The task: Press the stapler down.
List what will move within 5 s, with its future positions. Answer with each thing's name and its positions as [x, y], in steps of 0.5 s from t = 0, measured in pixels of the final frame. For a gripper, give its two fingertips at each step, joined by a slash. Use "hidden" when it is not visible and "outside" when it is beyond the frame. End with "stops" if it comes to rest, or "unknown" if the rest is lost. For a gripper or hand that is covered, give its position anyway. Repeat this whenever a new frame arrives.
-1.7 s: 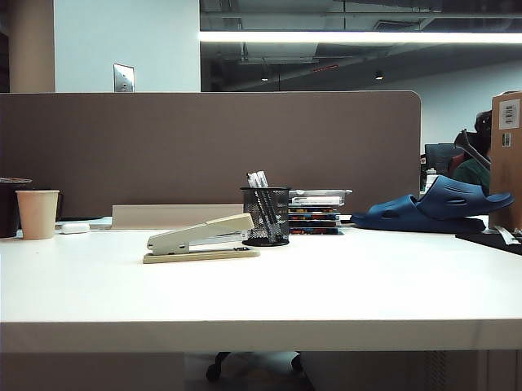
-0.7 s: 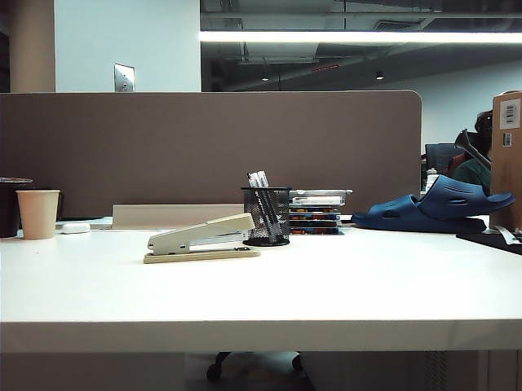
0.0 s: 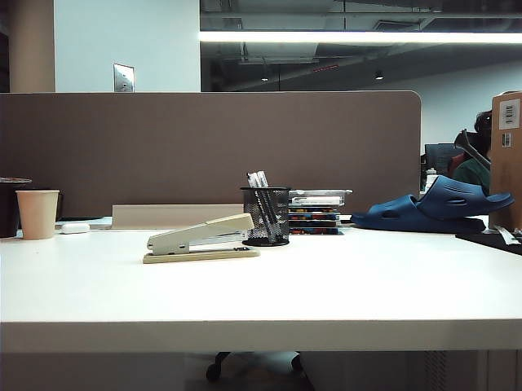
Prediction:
robot's right gripper: outside outside [321, 33]/[321, 33] [253, 116]/[253, 116] [242, 170]/[242, 170] [237, 206]/[237, 206] [239, 211]/[239, 211] [238, 218]/[238, 218] [237, 226]/[237, 226] stops

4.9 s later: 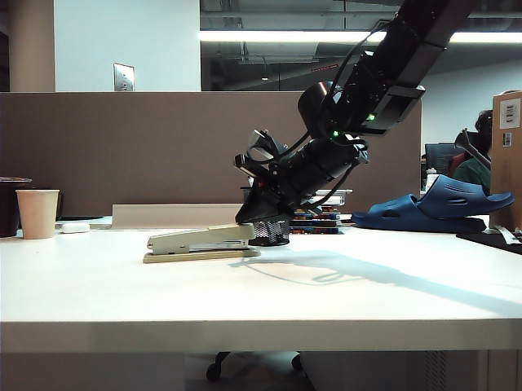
robot's left gripper: [2, 153]/[2, 153] [2, 153]/[2, 153] [2, 153]/[2, 153] [2, 153]/[2, 153] outside outside outside outside stops
robot's right gripper: [238, 227]/[238, 227] [235, 235]/[235, 235] [245, 255]/[245, 255] [245, 171]/[245, 171] [317, 50]/[317, 50] outside outside outside outside outside outside

